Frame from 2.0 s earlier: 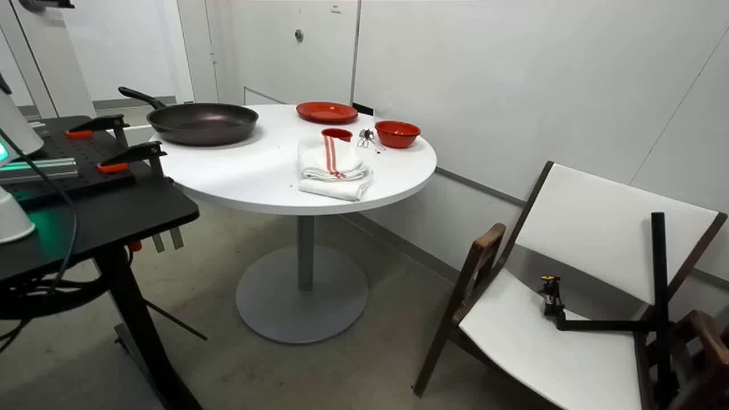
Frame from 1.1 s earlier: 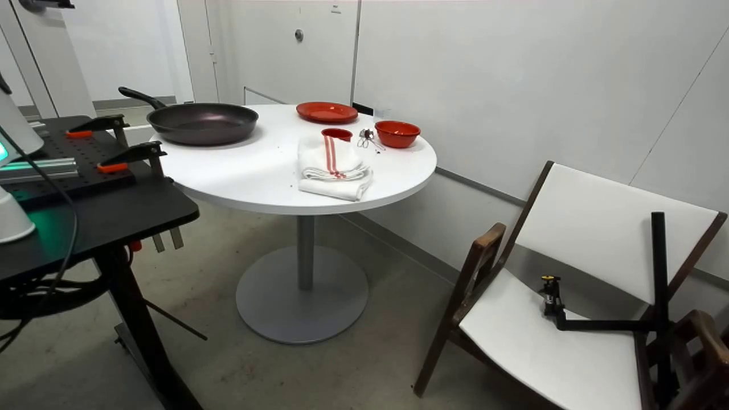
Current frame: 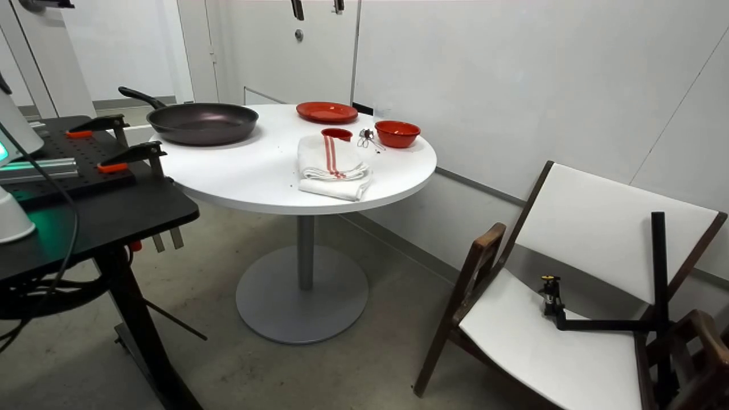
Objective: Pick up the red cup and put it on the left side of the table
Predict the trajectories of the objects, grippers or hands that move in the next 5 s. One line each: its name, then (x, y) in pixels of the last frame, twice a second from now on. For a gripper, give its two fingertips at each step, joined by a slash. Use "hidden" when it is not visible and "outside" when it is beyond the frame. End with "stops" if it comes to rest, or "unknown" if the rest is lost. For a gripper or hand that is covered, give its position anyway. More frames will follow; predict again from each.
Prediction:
gripper: (339, 15)/(303, 22) (339, 35)/(305, 40) (337, 59)/(304, 59) (343, 84)/(312, 81) (339, 105)/(309, 101) (336, 121)/(307, 114) (335, 132)/(306, 125) (336, 139)/(309, 132) (334, 143)/(313, 137) (327, 140)/(323, 139) (330, 130)/(328, 130)

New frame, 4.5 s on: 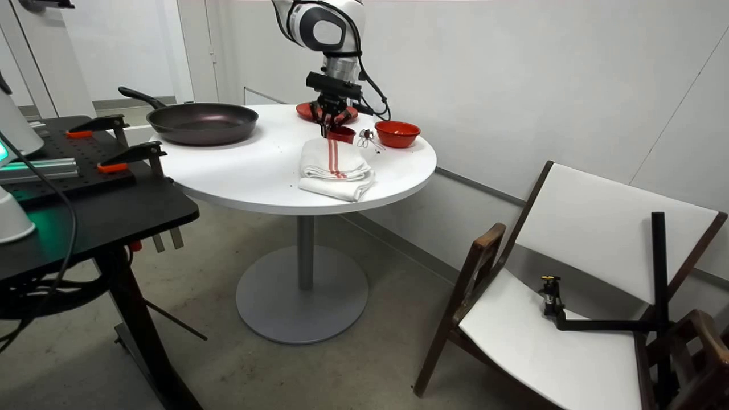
red cup: (339, 141) (336, 131) (332, 120) (326, 108) (322, 95) (315, 87) (302, 80) (288, 79) (281, 85) (277, 88) (275, 92)
gripper: (327, 140)/(324, 139) (330, 129)/(328, 129) (322, 118)/(320, 118) (313, 106)/(311, 106) (310, 95)/(308, 95) (304, 87)/(302, 87) (290, 79)/(288, 79) (276, 79)/(274, 79) (269, 84)/(268, 84) (266, 87)/(265, 87) (263, 90)/(261, 90)

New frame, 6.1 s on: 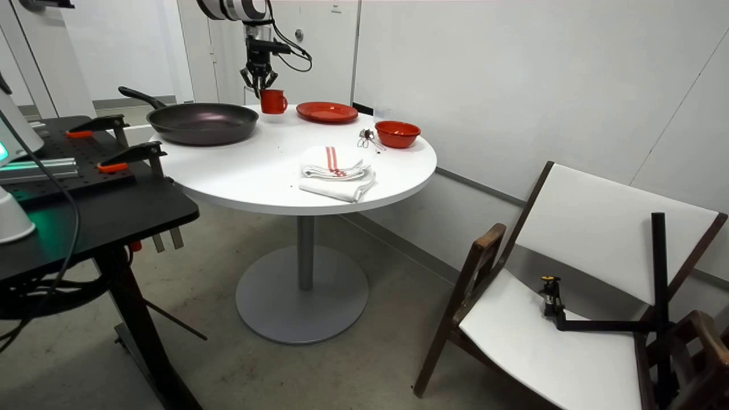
gripper: (262, 100)/(260, 100) (261, 107)/(259, 107) (261, 109)/(259, 109) (261, 109)/(259, 109) (267, 107)/(255, 107) (272, 103)/(249, 103) (274, 102)/(251, 101) (277, 93)/(254, 93) (269, 74)/(246, 75) (265, 53)/(239, 55) (277, 39)/(250, 42)

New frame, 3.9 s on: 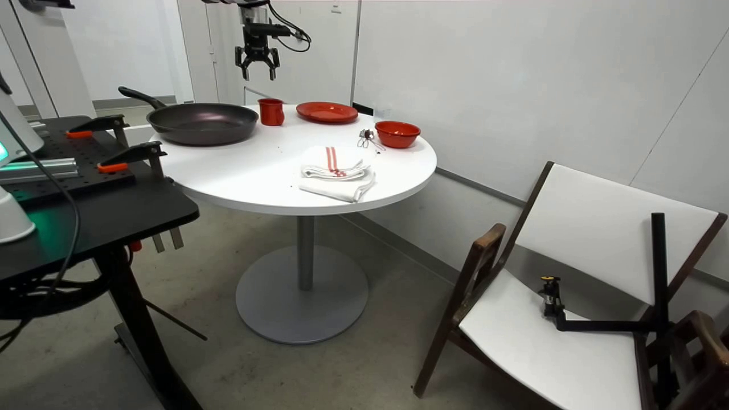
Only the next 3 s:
gripper: (272, 80)/(249, 81) (264, 58)/(240, 60) (272, 42)/(246, 44) (291, 35)/(263, 38) (303, 34)/(274, 37) (302, 31)/(271, 32) (296, 43)/(265, 40)

